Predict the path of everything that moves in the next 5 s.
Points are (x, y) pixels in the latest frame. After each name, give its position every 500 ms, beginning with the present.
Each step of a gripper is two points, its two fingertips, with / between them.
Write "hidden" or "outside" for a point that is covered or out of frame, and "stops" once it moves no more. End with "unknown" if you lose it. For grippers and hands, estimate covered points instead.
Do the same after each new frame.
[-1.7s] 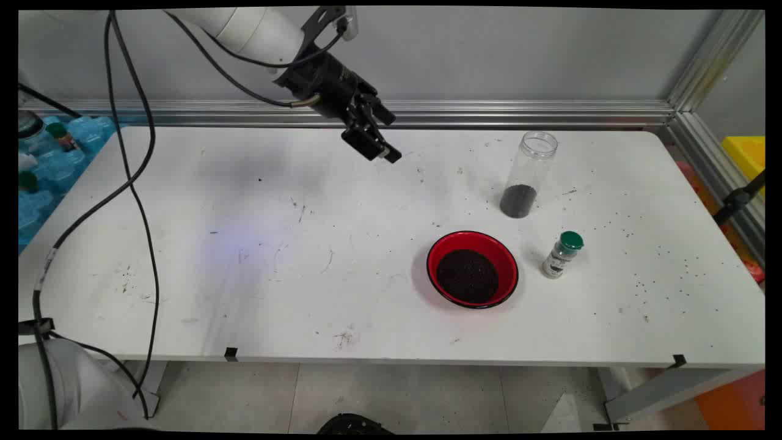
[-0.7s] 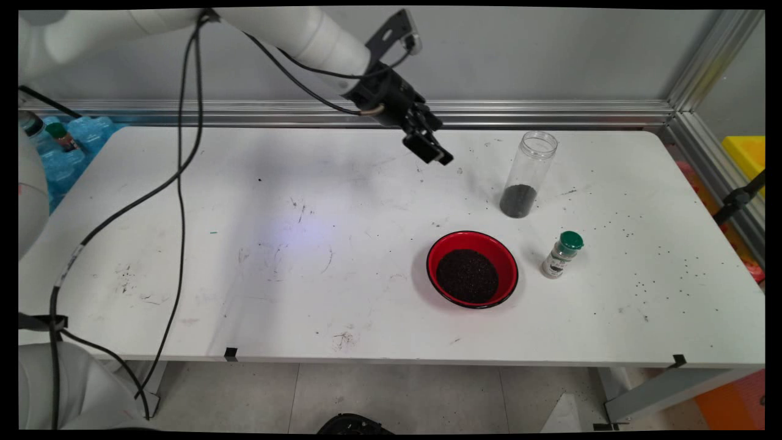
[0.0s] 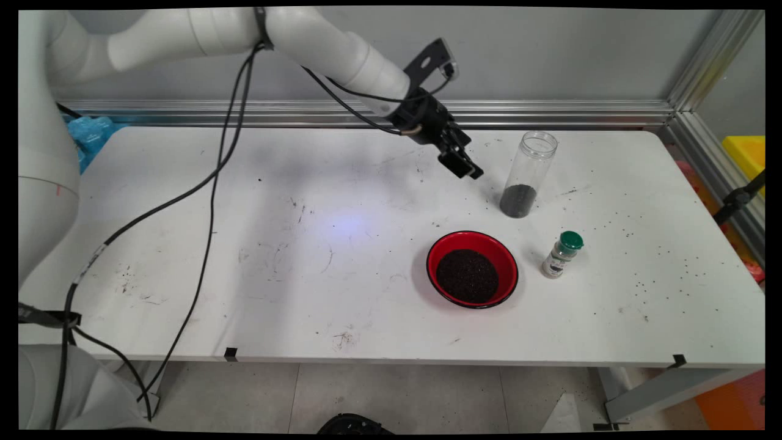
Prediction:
clear plastic jar with dark grains: (528, 175) (528, 175) (528, 175) (528, 175) (528, 175) (528, 175) (528, 175) (528, 173) (531, 165) (535, 148) (539, 129)
black two-finger gripper: (480, 175)/(469, 141) (494, 183)/(482, 150) (505, 190)/(493, 158) (513, 196)/(501, 166) (521, 201)/(509, 172) (528, 203)/(516, 176) (533, 202)/(522, 179) (530, 199)/(530, 182) (530, 192)/(533, 177) (531, 177)/(536, 160) (532, 160)/(538, 141)

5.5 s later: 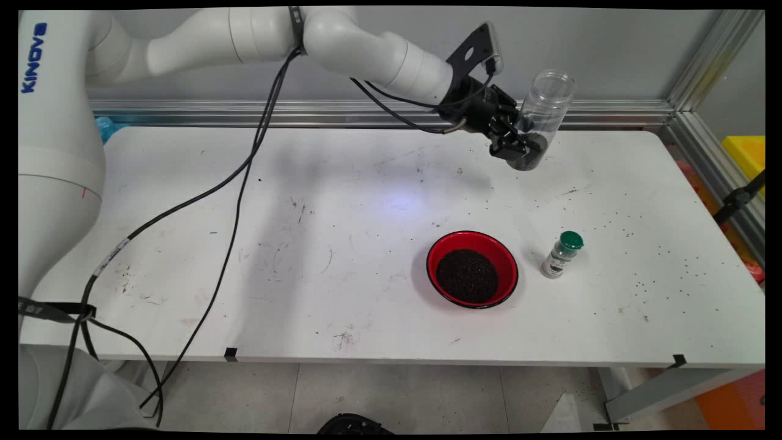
clear plastic jar with dark grains: (540, 120) (540, 115) (538, 118) (533, 134) (523, 156) (514, 171) (509, 179) stops
black two-finger gripper: (527, 153)/(539, 131) (528, 146)/(540, 122) (528, 148)/(543, 120) (522, 158)/(543, 126) (513, 169)/(538, 139) (512, 174)/(537, 151) (514, 178)/(536, 159) (517, 180)/(536, 163) (522, 181)/(536, 166) (527, 182)/(536, 168) (531, 181)/(537, 169)

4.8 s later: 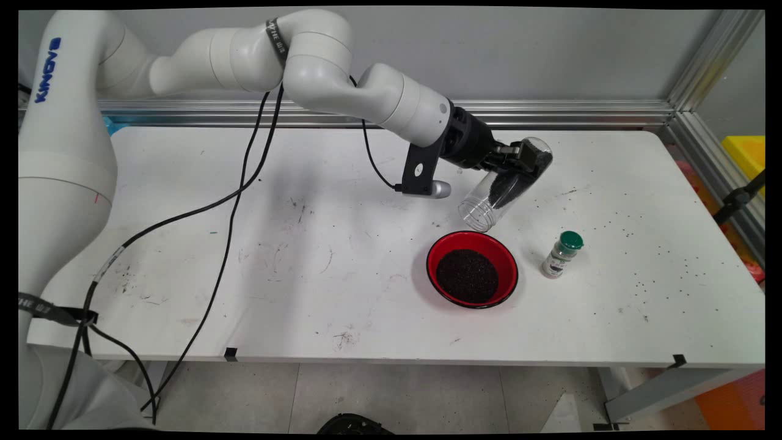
clear plastic jar with dark grains: (506, 185) (509, 181) (513, 178) (517, 176) (521, 176) (525, 176) (529, 176) (533, 175) (536, 175) stops
black two-finger gripper: (529, 182)/(536, 170) (535, 179)/(539, 168) (539, 176)/(543, 166) (543, 174)/(547, 165) (546, 175)/(551, 166) (551, 176)/(557, 167) (555, 176)/(561, 167) (558, 176)/(565, 167) (561, 176)/(569, 167) stops

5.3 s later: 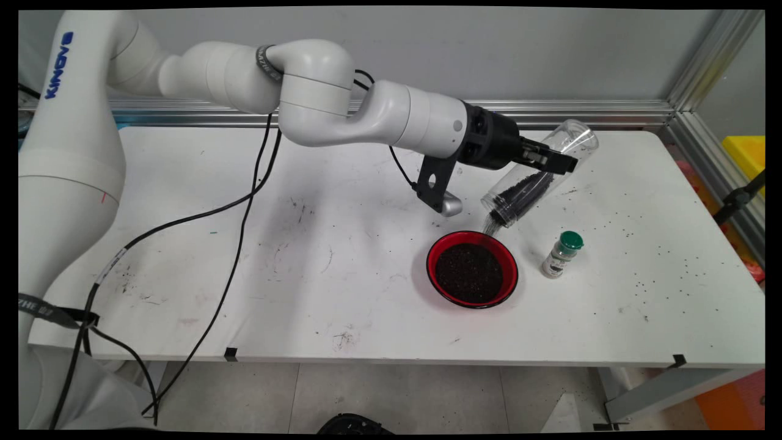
black two-finger gripper: (566, 175)/(575, 166) (567, 171)/(577, 162) (567, 167)/(577, 157) (568, 166)/(578, 156) (569, 166)/(580, 156) (569, 166)/(581, 156) (569, 165)/(582, 154) (569, 164)/(582, 152) (570, 164)/(582, 153) (565, 162)/(576, 150) (558, 160)/(570, 147)

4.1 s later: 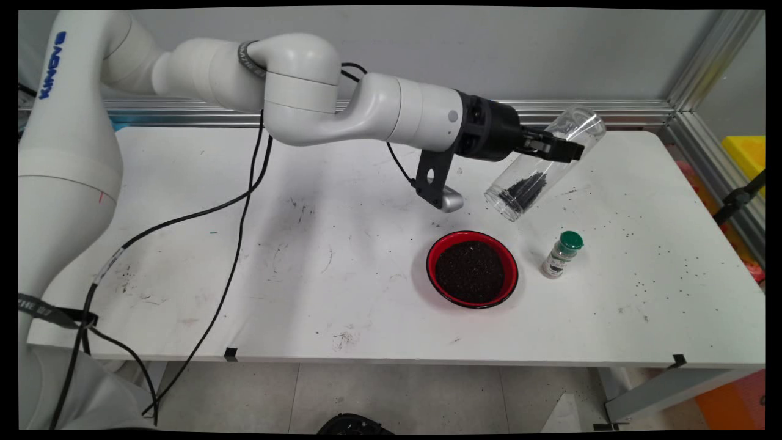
clear plastic jar with dark grains: (546, 164) (541, 165) (536, 166) (531, 167) (527, 169) (523, 171) (521, 167) (525, 162) (529, 151) (531, 138) (534, 130)
black two-finger gripper: (571, 164)/(582, 153) (564, 162)/(576, 150) (558, 159)/(569, 147) (550, 159)/(563, 144) (540, 164)/(557, 145) (530, 169)/(550, 145) (516, 171)/(542, 142) (512, 173)/(539, 141) (515, 172)/(539, 139) (517, 165)/(537, 135) (521, 161)/(536, 133)

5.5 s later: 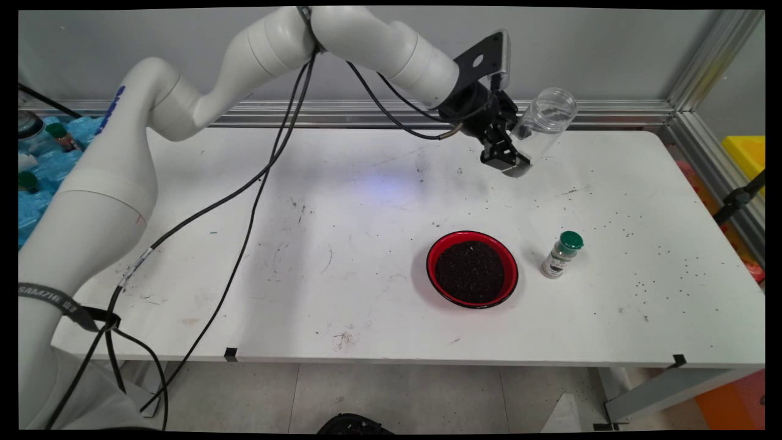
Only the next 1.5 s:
clear plastic jar with dark grains: (539, 132) (543, 140) (545, 152) (542, 163)
black two-finger gripper: (527, 164)/(536, 138) (531, 172)/(539, 148) (535, 182)/(540, 160) (535, 192)/(539, 172)

